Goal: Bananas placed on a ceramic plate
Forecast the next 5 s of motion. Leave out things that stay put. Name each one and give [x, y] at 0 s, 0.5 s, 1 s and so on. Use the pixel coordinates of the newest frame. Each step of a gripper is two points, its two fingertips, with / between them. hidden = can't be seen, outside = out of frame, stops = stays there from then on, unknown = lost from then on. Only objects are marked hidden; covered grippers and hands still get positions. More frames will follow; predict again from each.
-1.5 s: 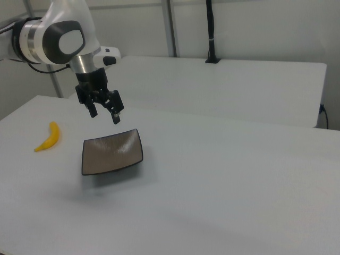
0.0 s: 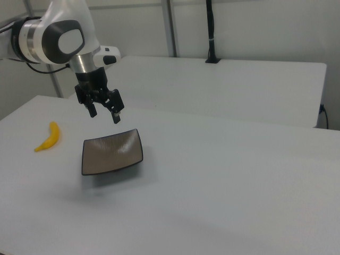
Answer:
yellow banana: [51, 139] [51, 139] [51, 139] [51, 139] [51, 139] [51, 138] [53, 137] [57, 130] [63, 120] [67, 116] [87, 128]
gripper: [117, 121]/[96, 116] [118, 118]/[97, 112] [105, 118]/[83, 113] [88, 117]/[67, 112] [69, 114]/[50, 108] [66, 130]/[48, 127] [61, 138]/[49, 136] [61, 134]/[55, 133] [70, 122]/[65, 121] [77, 115]/[70, 115] [101, 128]/[94, 129]

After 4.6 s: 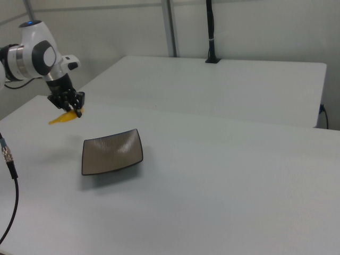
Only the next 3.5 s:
yellow banana: [67, 116] [90, 131] [97, 141] [105, 151] [106, 153] stops
gripper: [80, 116]/[73, 116] [103, 130]/[96, 131] [115, 132]/[97, 134] [120, 120]/[99, 122] [120, 117]/[98, 114] [117, 111]/[93, 106] [115, 118]/[89, 115] [118, 119]/[92, 117]

